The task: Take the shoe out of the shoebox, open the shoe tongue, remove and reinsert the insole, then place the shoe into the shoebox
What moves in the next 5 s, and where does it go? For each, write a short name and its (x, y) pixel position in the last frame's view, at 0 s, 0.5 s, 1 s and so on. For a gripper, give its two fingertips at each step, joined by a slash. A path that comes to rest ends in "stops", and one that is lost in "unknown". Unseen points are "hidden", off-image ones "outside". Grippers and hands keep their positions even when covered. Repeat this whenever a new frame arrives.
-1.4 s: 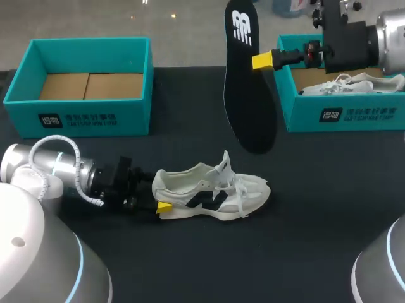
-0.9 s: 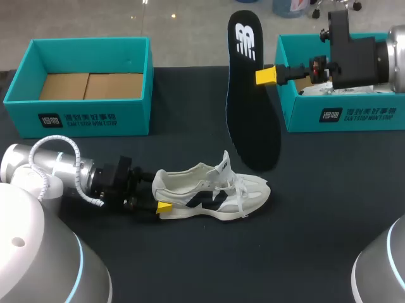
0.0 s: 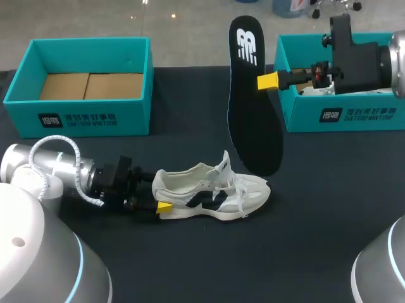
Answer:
black and blue insole: (253, 99) (257, 101) (261, 103) (263, 104) stops
robot's left gripper: (173, 187)/(171, 207) (173, 187)/(171, 207) (173, 187)/(171, 207) (173, 187)/(171, 207) (172, 188)/(170, 208) (168, 186)/(166, 211) (163, 184)/(162, 209) (159, 181)/(159, 205) (158, 180)/(158, 206) (158, 180)/(159, 207) (160, 174)/(160, 202)
robot's right gripper: (258, 84)/(258, 84) (258, 84)/(258, 84) (267, 86)/(267, 86) (271, 92)/(271, 92) stops

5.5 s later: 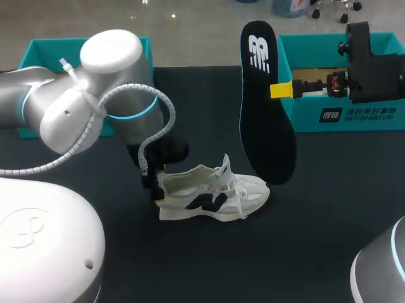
white sneaker: (211, 194) (211, 194) (211, 194) (211, 194) (211, 194) (211, 194) (209, 195) (207, 191) (204, 184) (198, 173) (196, 169)
robot's left gripper: (160, 172)/(161, 200) (162, 171)/(161, 199) (170, 162)/(167, 190) (186, 155)/(182, 181) (202, 160)/(199, 179) (204, 176)/(203, 179) (201, 180)/(201, 182) (199, 172)/(199, 173) (199, 165)/(197, 166) (198, 157)/(197, 158) (201, 156)/(199, 156)

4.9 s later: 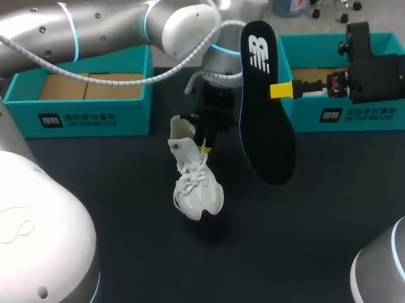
white sneaker: (195, 170) (199, 166) (207, 167) (209, 171) stops
black and blue insole: (265, 106) (265, 106) (265, 106) (265, 106) (265, 106) (266, 102) (266, 80) (266, 57) (272, 54) (274, 45) (265, 40)
robot's left gripper: (200, 156)/(198, 156) (204, 153)/(203, 153) (213, 154)/(211, 153) (226, 162)/(217, 159) (242, 139)/(214, 139) (245, 112)/(217, 121) (244, 86)/(214, 102) (236, 73)/(209, 94) (228, 53)/(205, 78) (227, 36)/(208, 64) (226, 27)/(214, 58)
robot's right gripper: (271, 92)/(271, 92) (271, 92)/(271, 92) (271, 92)/(271, 92) (271, 92)/(271, 92) (271, 92)/(271, 92) (272, 91)/(272, 91) (278, 65)/(278, 65) (275, 37)/(275, 38) (275, 36)/(275, 36) (283, 25)/(283, 26) (272, 28)/(272, 29)

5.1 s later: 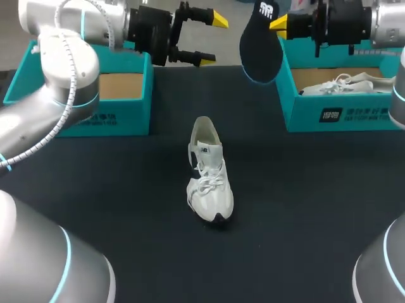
black and blue insole: (263, 40) (246, 41) (235, 42) (233, 43) (233, 43) (234, 39) (238, 34) (240, 32) stops
robot's left gripper: (226, 27)/(216, 58) (228, 30)/(221, 60) (224, 39)/(222, 55) (225, 44)/(224, 53) (225, 47)/(225, 49) (225, 45)/(225, 47) (233, 34)/(233, 36) stops
robot's right gripper: (270, 28)/(270, 28) (254, 28)/(254, 28) (242, 29)/(242, 29) (238, 33)/(238, 33) (238, 24)/(239, 34) (251, 15)/(252, 48) (273, 14)/(274, 47) (274, 14)/(275, 47) (274, 14)/(275, 47) (274, 14)/(275, 47) (281, 23)/(281, 54)

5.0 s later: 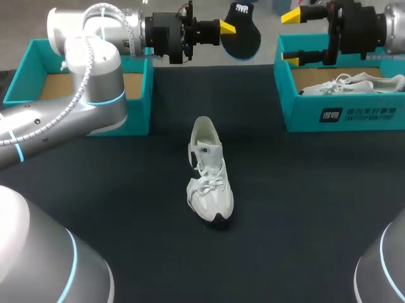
black and blue insole: (241, 32) (241, 32) (240, 33) (238, 33) (237, 33) (230, 37) (227, 43) (231, 52) (232, 61) (235, 64) (238, 66)
robot's left gripper: (234, 32)/(234, 34) (234, 32)/(234, 34) (233, 34)/(233, 36) (228, 35)/(228, 38) (229, 31)/(229, 34) (219, 35)/(219, 37) (219, 35)/(220, 36) (221, 39)/(221, 39) (223, 49)/(222, 47) (226, 51)/(225, 49) (230, 53)/(230, 51)
robot's right gripper: (281, 23)/(281, 54) (301, 27)/(302, 59) (301, 27)/(302, 59) (301, 27)/(302, 59) (301, 27)/(302, 59) (301, 27)/(302, 59) (301, 27)/(302, 59) (301, 27)/(302, 59) (291, 29)/(300, 57) (276, 18)/(297, 41) (254, 16)/(285, 35)

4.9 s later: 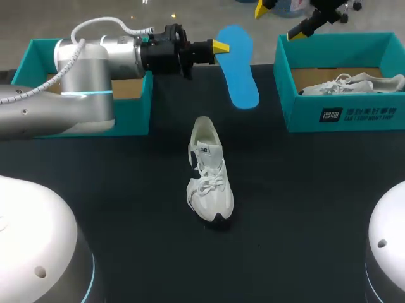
black and blue insole: (237, 66) (242, 67) (245, 70) (245, 70) (244, 69) (243, 67) (241, 69) (239, 68) (237, 66) (237, 62) (238, 61)
robot's left gripper: (229, 53)/(229, 51) (233, 53)/(233, 51) (236, 57)/(236, 55) (236, 56)/(236, 54) (235, 56)/(235, 54) (235, 54)/(234, 52) (231, 54)/(231, 52) (230, 55)/(229, 53) (228, 53)/(227, 51) (227, 49)/(226, 47) (228, 48)/(227, 46)
robot's right gripper: (256, 17)/(286, 36) (244, 23)/(280, 32) (236, 25)/(275, 30) (229, 26)/(268, 28) (229, 25)/(269, 28) (231, 18)/(270, 24) (244, 19)/(278, 32) (256, 22)/(283, 43) (265, 23)/(284, 49) (274, 25)/(285, 55) (286, 35)/(287, 65)

